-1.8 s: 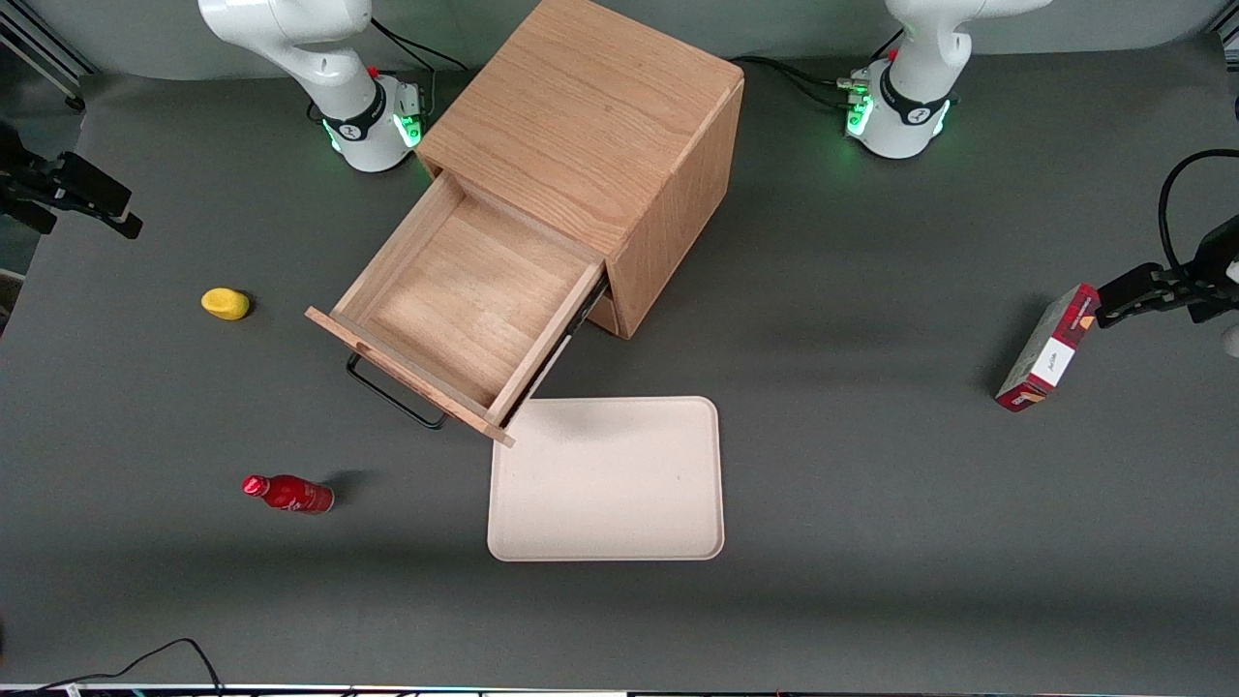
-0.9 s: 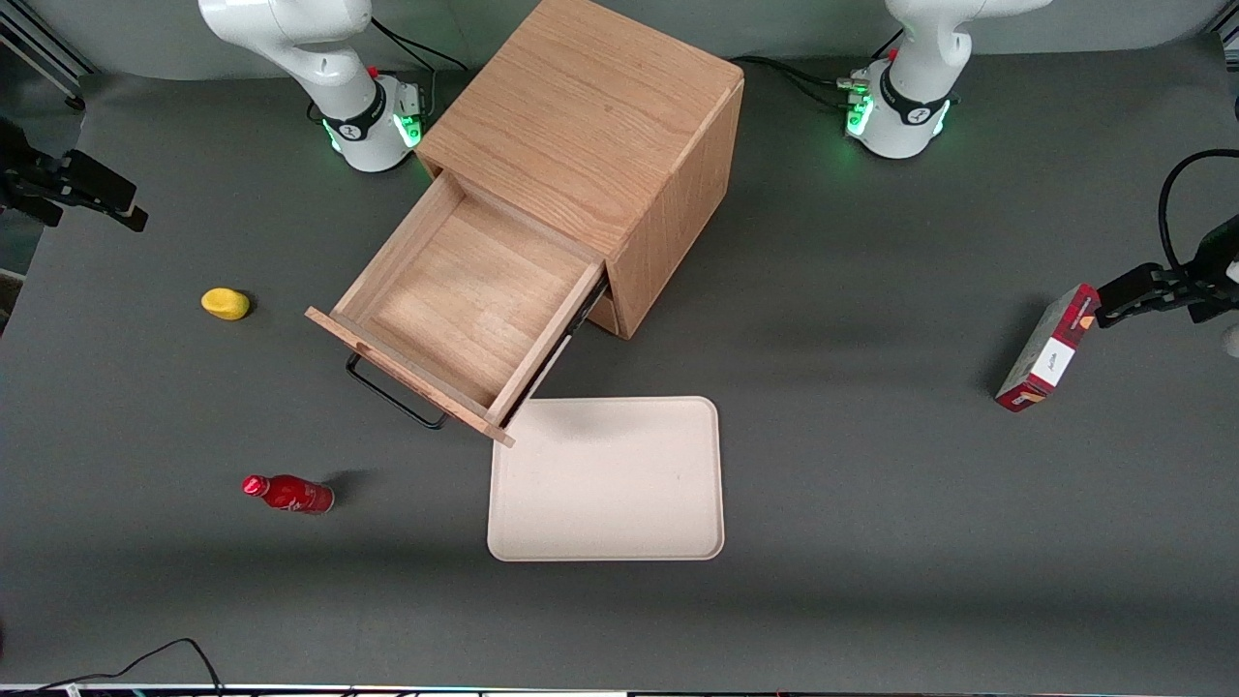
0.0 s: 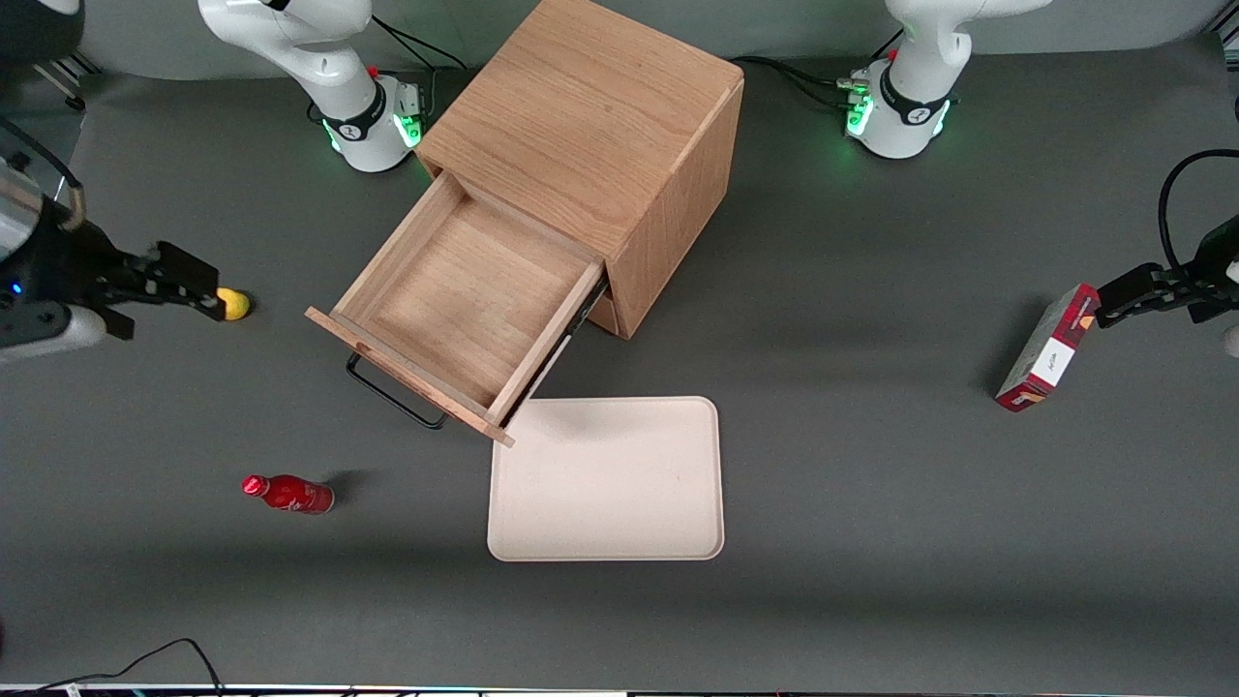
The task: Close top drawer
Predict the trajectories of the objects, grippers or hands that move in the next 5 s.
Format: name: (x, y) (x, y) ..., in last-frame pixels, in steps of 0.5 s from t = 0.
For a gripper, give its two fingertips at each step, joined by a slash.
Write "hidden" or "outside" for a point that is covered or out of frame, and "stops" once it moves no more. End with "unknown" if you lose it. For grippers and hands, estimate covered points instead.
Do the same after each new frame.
wooden top drawer: (467, 304) (467, 304) (467, 304) (467, 304) (467, 304) (467, 304) (467, 304) (467, 304) (468, 302) (472, 296) (486, 278)
gripper: (138, 332)/(223, 314) (170, 338)/(252, 314) (233, 365)/(292, 302) (253, 400)/(294, 329) (297, 432)/(335, 371) (336, 430)/(371, 377) (350, 433)/(385, 383) (361, 436)/(396, 388) (366, 436)/(400, 390) (377, 427)/(410, 384) (390, 399)/(423, 357)

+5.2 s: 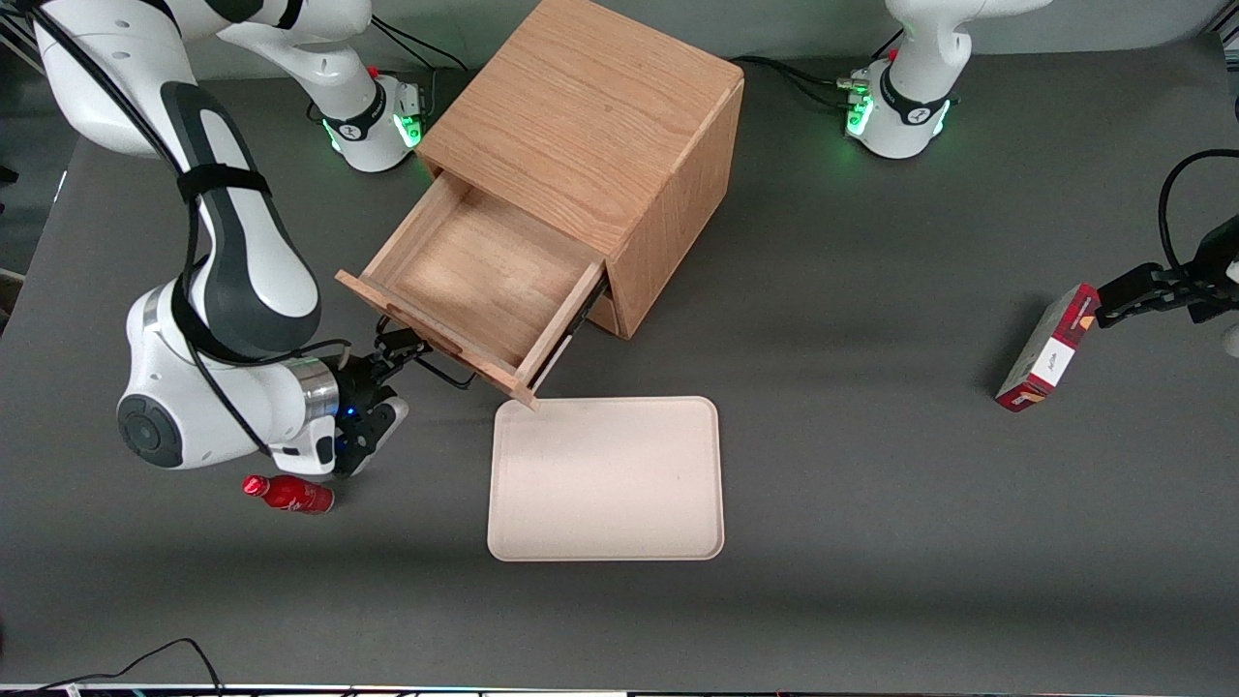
wooden top drawer: (490, 273) (506, 252) (521, 232) (538, 211) (551, 194) (558, 185) stops
gripper: (395, 389)/(428, 347) (411, 362)/(445, 323) (422, 331)/(457, 293) (447, 308)/(483, 272) (462, 287)/(499, 251) (472, 269)/(509, 233) (470, 268)/(508, 232) (447, 265)/(488, 221) (328, 216)/(398, 184) (85, 127)/(169, 127) (116, 186)/(188, 193)

